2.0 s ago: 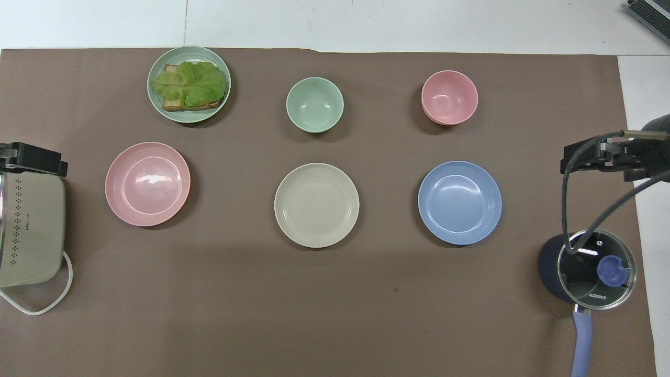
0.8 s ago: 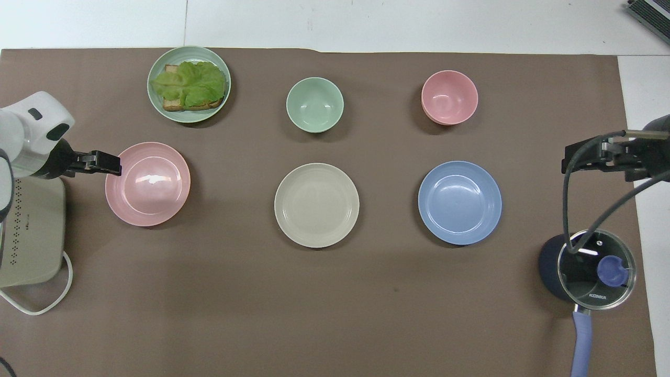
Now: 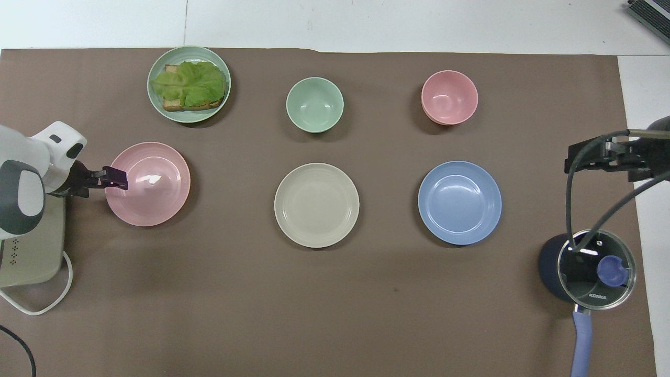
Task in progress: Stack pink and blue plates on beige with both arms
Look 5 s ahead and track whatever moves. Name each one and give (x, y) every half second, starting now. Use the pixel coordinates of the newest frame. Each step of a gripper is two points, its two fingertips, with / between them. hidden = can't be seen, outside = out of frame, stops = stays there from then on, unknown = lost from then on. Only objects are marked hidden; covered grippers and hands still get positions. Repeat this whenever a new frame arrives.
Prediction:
pink plate: (148, 183) (153, 182) (157, 189) (181, 181) (232, 183) (292, 197) (312, 203) stops
robot's left gripper: (122, 184)/(85, 191) (120, 195)/(110, 198) (112, 197)/(110, 197) (130, 188)/(128, 189) (224, 196)/(223, 196) (263, 209)/(261, 209) (276, 203)/(247, 208) (204, 166)/(163, 169) (98, 160)/(47, 154) (85, 161)/(31, 154) (86, 161)/(31, 154)
robot's right gripper: (630, 174)/(570, 167) (630, 174)/(570, 167) (632, 174)/(572, 167) (632, 174)/(572, 167) (634, 175)/(574, 166) (634, 175)/(574, 167) (633, 176)/(574, 168) (632, 171)/(573, 163) (595, 166)/(543, 159) (545, 174)/(503, 169) (518, 187)/(482, 185)

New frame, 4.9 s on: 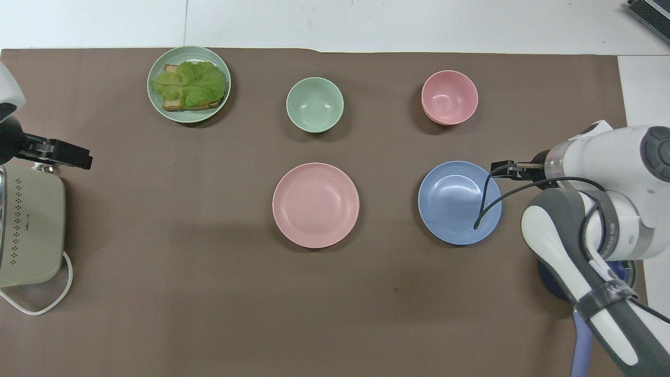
blue plate: (460, 202) (460, 202) (460, 202) (443, 188) (410, 187) (363, 196) (327, 206) (312, 214) (313, 216) (315, 209) (316, 205)
robot's right gripper: (520, 184)/(484, 182) (508, 193)/(483, 193) (500, 197)/(491, 197) (488, 186)/(486, 186) (439, 190)/(437, 190) (390, 201)/(388, 200) (358, 213)/(356, 213) (356, 217)/(355, 217) (358, 215)/(356, 215) (360, 207)/(358, 206) (366, 203)/(352, 203)

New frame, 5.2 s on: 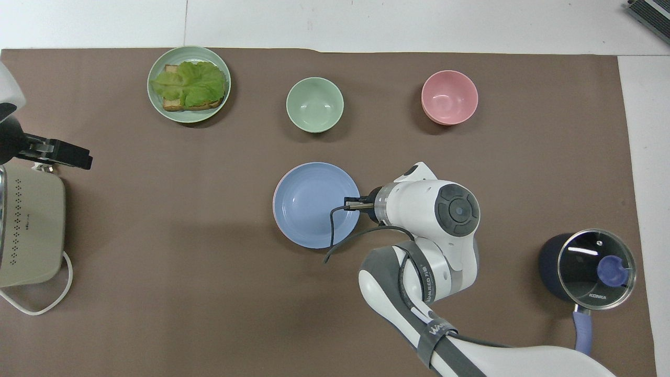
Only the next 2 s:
robot's right gripper: (375, 195)/(349, 194) (463, 168)/(425, 161) (571, 171)/(523, 161) (623, 170)/(563, 162) (622, 165)/(562, 159)

